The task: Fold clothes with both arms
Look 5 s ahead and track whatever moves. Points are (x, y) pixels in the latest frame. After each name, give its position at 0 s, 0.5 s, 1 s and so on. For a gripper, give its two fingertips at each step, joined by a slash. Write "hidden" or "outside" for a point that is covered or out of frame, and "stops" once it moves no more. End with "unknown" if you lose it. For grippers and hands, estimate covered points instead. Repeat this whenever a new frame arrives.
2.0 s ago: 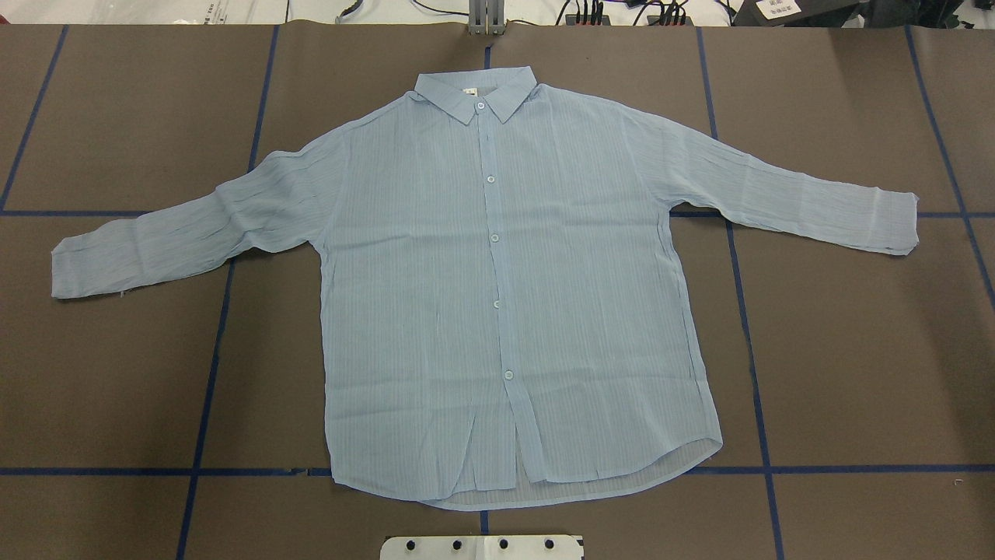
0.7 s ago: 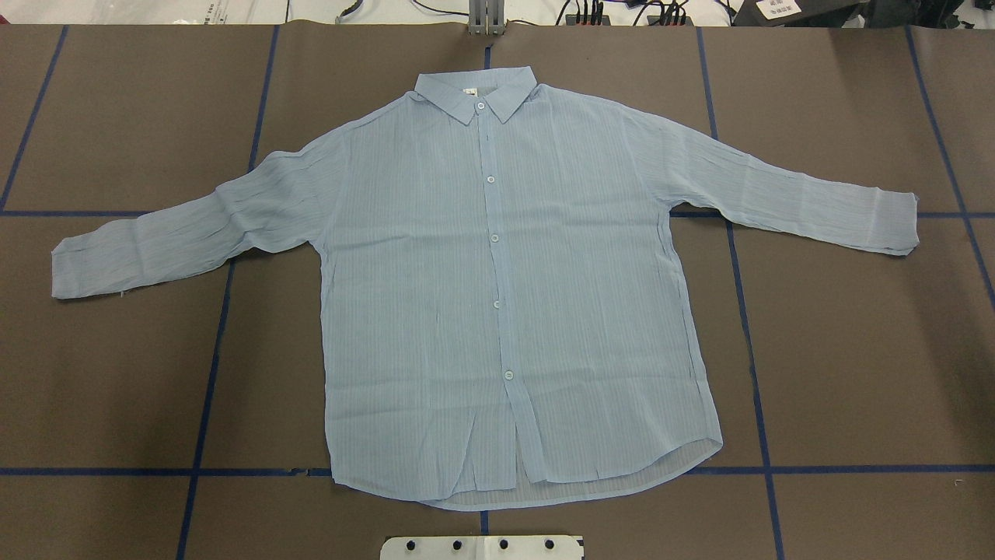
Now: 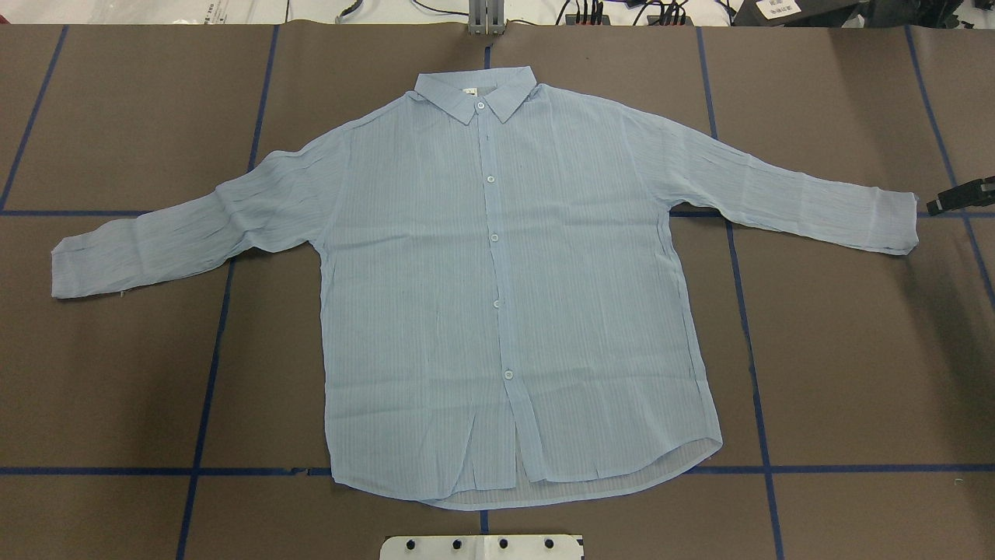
light blue shirt: (501, 280) (501, 280) (501, 280) (501, 280) (501, 279) (498, 278) (482, 282) (475, 284) stops
robot's right gripper: (929, 208)/(977, 200) (898, 231)/(943, 221) (899, 234)/(925, 228) (900, 228)/(901, 228) (892, 195)/(893, 195) (871, 152)/(872, 151) (703, 116)/(704, 116) (529, 119)/(530, 120) (439, 144)/(440, 144) (392, 181)/(394, 182) (349, 197)/(388, 195)

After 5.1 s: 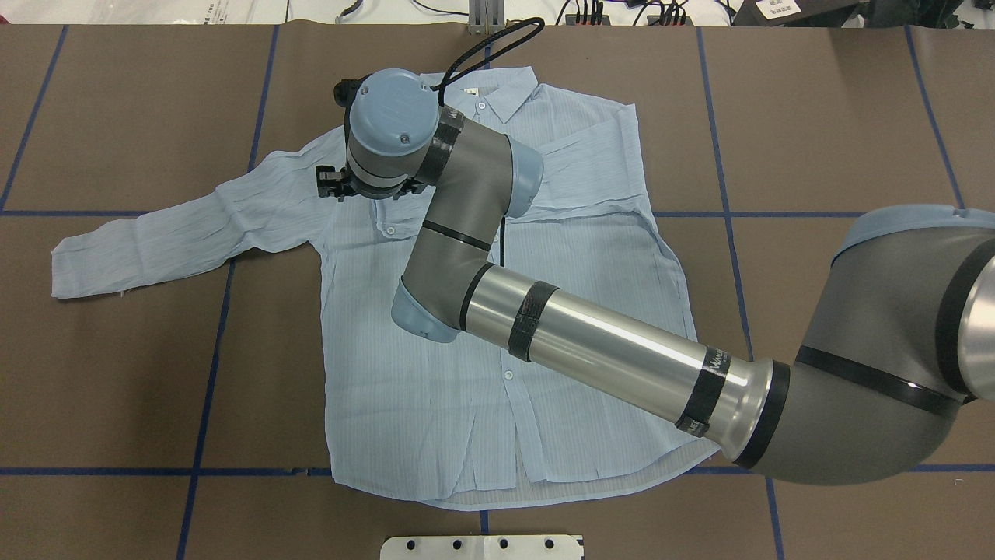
robot's left gripper: outside outside outside/(42, 219) (24, 249)/(71, 239) (47, 250)/(84, 243) (49, 252)/(80, 246) (45, 253)/(76, 247) (45, 255)/(74, 249) (51, 254)/(71, 251) (58, 252)/(70, 250) (79, 254)/(79, 254)
robot's right gripper: (343, 195)/(391, 193) (392, 179)/(453, 178) (550, 172)/(610, 163) (657, 158)/(716, 145) (674, 155)/(733, 143) (676, 153)/(735, 141) (677, 153)/(736, 141) (677, 154)/(736, 142) (680, 155)/(739, 143) (682, 157)/(740, 145) (695, 164)/(754, 153)

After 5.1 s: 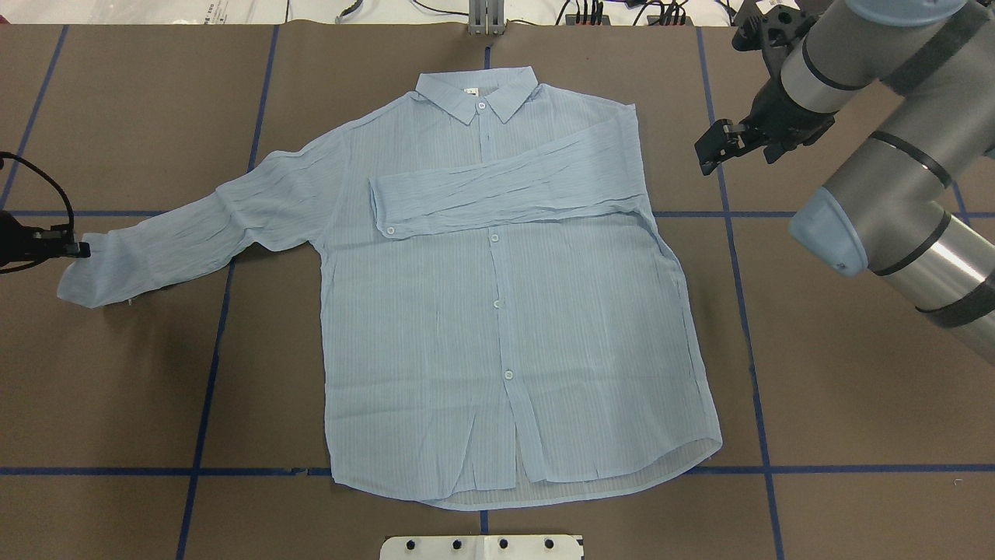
light blue shirt: (473, 288) (484, 289) (497, 291) (505, 294) stops
robot's left gripper: (86, 249)/(87, 249) (159, 180)/(159, 180) (266, 121)/(267, 121) (376, 56)/(377, 56) (427, 36)/(427, 35) (537, 105)/(537, 104) (545, 119)/(545, 119) (556, 154)/(581, 121) (516, 189)/(558, 146) (410, 232)/(462, 196) (359, 263)/(420, 232)
robot's right gripper: (704, 170)/(763, 159) (759, 201)/(816, 190) (807, 232)/(861, 221) (812, 234)/(867, 222) (813, 235)/(867, 223) (813, 235)/(868, 224) (813, 231)/(868, 220) (813, 230)/(867, 220) (774, 224)/(830, 221) (707, 285)/(765, 284) (677, 386)/(734, 382)

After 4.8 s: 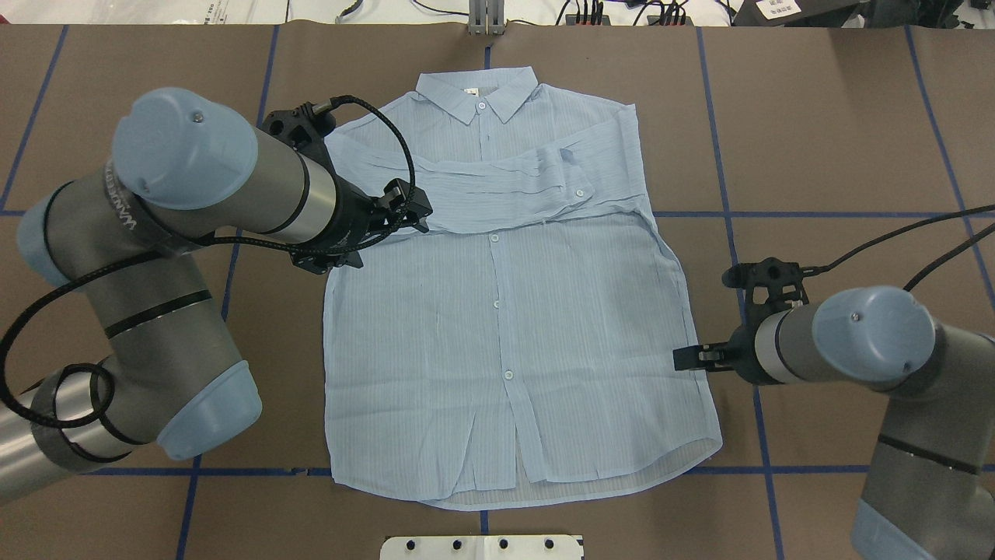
robot's left gripper: (363, 257)/(422, 225) (358, 271)/(421, 240) (358, 272)/(421, 241) (358, 272)/(421, 241) (360, 272)/(422, 241) (361, 271)/(424, 241) (361, 271)/(423, 241) (358, 279)/(421, 250) (353, 384)/(414, 357) (332, 452)/(390, 425) (317, 456)/(369, 432)
robot's right gripper: (683, 358)/(742, 356) (672, 418)/(724, 414) (683, 429)/(724, 426) (692, 430)/(729, 428) (697, 431)/(726, 429) (699, 431)/(727, 429) (708, 432)/(719, 431) (708, 430)/(708, 430) (697, 428)/(697, 428) stops

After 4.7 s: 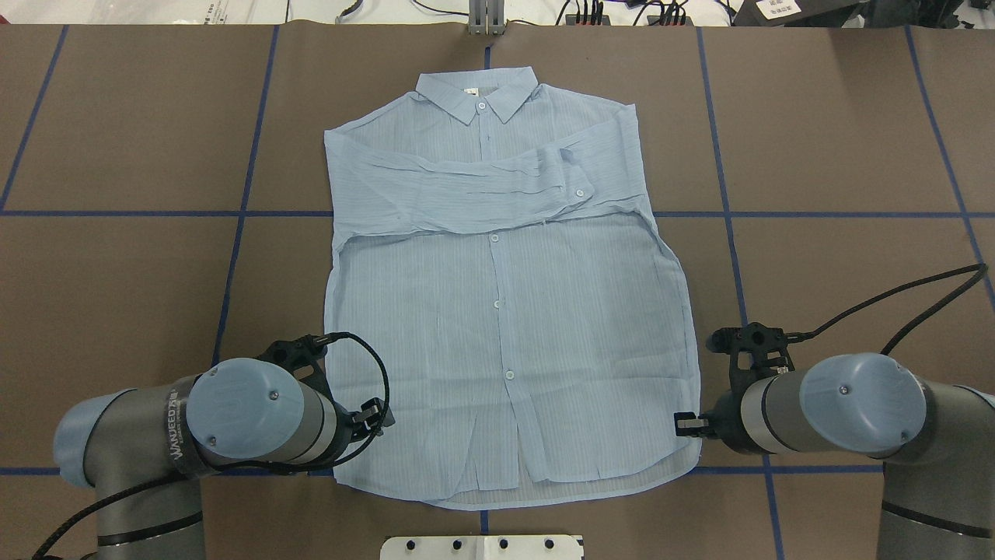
light blue shirt: (505, 296) (505, 296) (505, 296) (505, 296) (505, 296) (504, 296) (501, 293) (499, 290) (497, 283) (496, 272) (496, 261)
robot's left gripper: (321, 454)/(378, 428) (319, 461)/(367, 440) (327, 468)/(363, 452) (330, 469)/(358, 457) (335, 467)/(353, 458) (348, 459)/(348, 458) (330, 456)/(330, 456) (316, 445)/(316, 445) (318, 443)/(319, 442) (318, 442)/(318, 442) (326, 420)/(326, 420)
robot's right gripper: (692, 427)/(692, 427) (692, 427)/(692, 427) (690, 427)/(690, 427) (690, 426)/(690, 426) (690, 424)/(690, 424) (687, 409)/(687, 409) (686, 390)/(686, 390) (696, 370)/(696, 370) (703, 359)/(703, 359) (716, 343)/(716, 343) (711, 331)/(712, 331)

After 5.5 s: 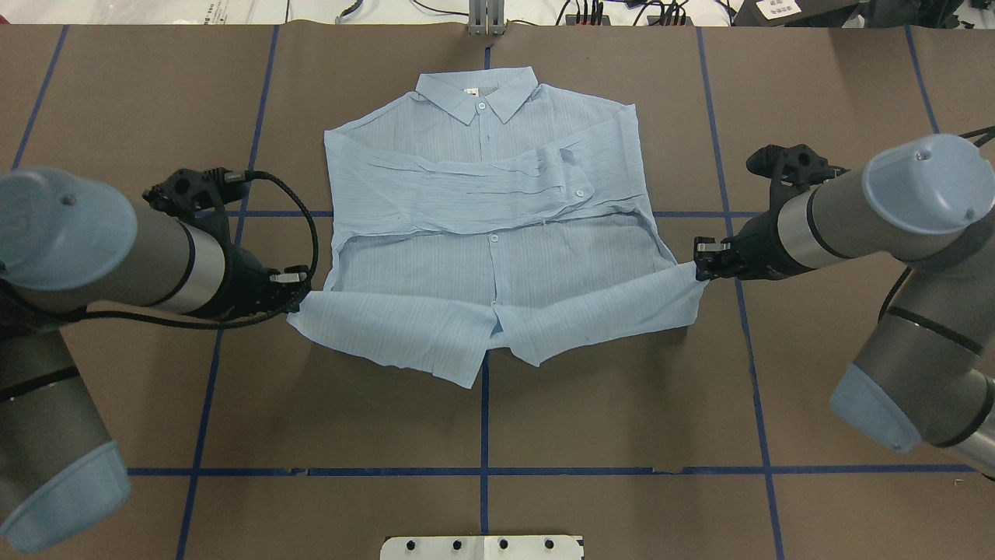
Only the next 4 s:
light blue shirt: (494, 227) (493, 210) (491, 195) (490, 185) (490, 178) stops
robot's left gripper: (296, 305)/(296, 305) (304, 228)/(304, 228) (296, 164)/(296, 163) (304, 123)/(304, 123) (317, 106)/(317, 106) (318, 103)/(319, 103) (318, 105)/(318, 105) stops
robot's right gripper: (699, 273)/(699, 273) (691, 194)/(692, 194) (667, 160)/(668, 160) (659, 137)/(660, 137) (648, 109)/(649, 109) (649, 99)/(650, 99) (643, 94)/(643, 94) (643, 97)/(643, 97) (619, 106)/(642, 113)

